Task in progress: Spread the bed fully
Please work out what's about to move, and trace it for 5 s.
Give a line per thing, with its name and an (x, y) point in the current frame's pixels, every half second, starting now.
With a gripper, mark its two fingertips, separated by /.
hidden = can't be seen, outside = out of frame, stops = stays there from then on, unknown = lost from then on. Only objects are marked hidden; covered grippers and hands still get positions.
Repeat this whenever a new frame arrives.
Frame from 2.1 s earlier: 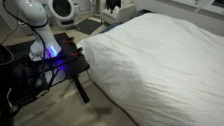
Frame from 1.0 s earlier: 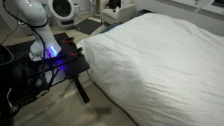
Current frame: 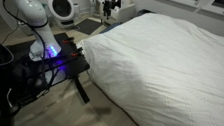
gripper: (108, 19)/(105, 16) (103, 23)/(100, 20) (100, 25)/(96, 22) (95, 29)/(91, 25) (91, 32)/(87, 28) (90, 37)/(87, 32) (90, 42)/(86, 38) (91, 45)/(88, 41) (92, 47)/(89, 42) (92, 47)/(90, 45) (88, 46)/(88, 46)

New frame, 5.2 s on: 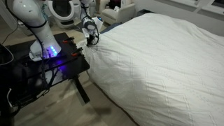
gripper: (88, 46)/(88, 46) (83, 45)/(83, 45) (78, 46)/(78, 45) (77, 45)/(77, 45) (76, 44)/(76, 44) (75, 44)/(75, 44) (70, 43)/(69, 41) (75, 39)/(71, 35) (87, 36)/(82, 32) (93, 30)/(88, 27) (96, 24)/(91, 21)

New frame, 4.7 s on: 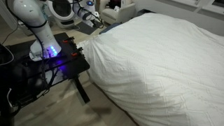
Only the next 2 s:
gripper: (95, 28)/(89, 24) (98, 21)/(92, 18) (103, 15)/(97, 12) (109, 7)/(103, 5) (109, 7)/(103, 5)

